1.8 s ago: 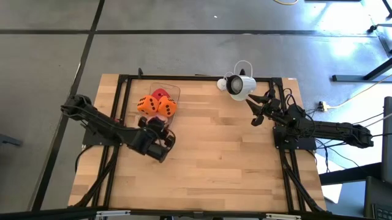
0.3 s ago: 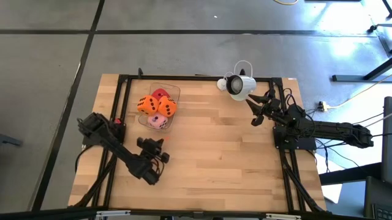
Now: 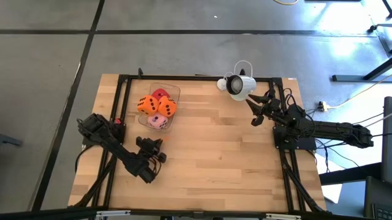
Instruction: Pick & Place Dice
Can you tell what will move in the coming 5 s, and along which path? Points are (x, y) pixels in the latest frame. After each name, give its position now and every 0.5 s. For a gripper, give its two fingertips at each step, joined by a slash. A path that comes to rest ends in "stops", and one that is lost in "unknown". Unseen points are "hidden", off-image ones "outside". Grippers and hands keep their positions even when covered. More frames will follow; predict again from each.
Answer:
robot's left gripper: (162, 141)/(163, 142) (162, 141)/(165, 143) (164, 140)/(167, 142) (165, 139)/(167, 141) (166, 139)/(168, 140) (166, 138)/(169, 140) (165, 137)/(170, 140) (166, 137)/(169, 139) (167, 138)/(168, 139) (169, 143)/(170, 144) (173, 145)/(173, 146)

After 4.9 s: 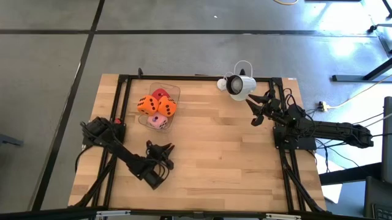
robot's left gripper: (172, 146)/(173, 146) (171, 138)/(172, 139) (163, 118)/(164, 119) (160, 115)/(162, 116) (158, 114)/(163, 116) (161, 115)/(166, 117) (176, 122)/(179, 127) (182, 126)/(184, 131) (173, 118)/(175, 123) (168, 116)/(168, 120) (156, 115)/(157, 119)

